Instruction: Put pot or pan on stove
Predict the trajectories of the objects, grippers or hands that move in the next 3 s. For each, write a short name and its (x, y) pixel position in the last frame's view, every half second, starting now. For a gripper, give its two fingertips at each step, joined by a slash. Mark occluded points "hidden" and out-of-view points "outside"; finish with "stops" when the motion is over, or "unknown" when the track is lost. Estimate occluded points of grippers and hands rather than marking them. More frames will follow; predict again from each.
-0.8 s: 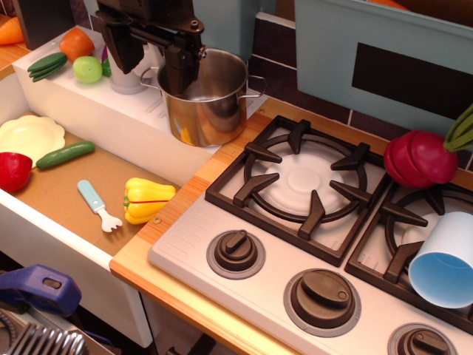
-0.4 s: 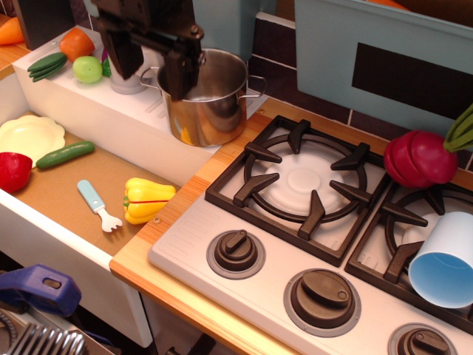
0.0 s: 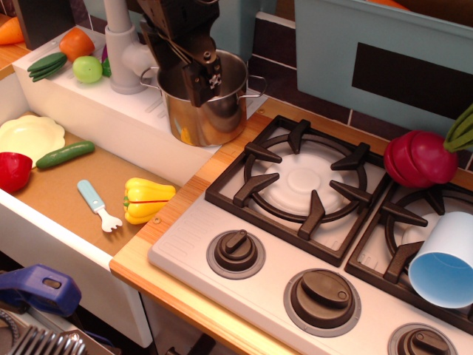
steel pot: (205, 96) (205, 96) (204, 97) (190, 100) (213, 81) (248, 77) (280, 98)
black robot gripper: (167, 74)/(197, 106) (187, 97)/(210, 130) (200, 116)/(211, 133) (205, 117)/(212, 124) (242, 99)/(250, 105) (288, 96)/(296, 100) (327, 113)/(337, 116)

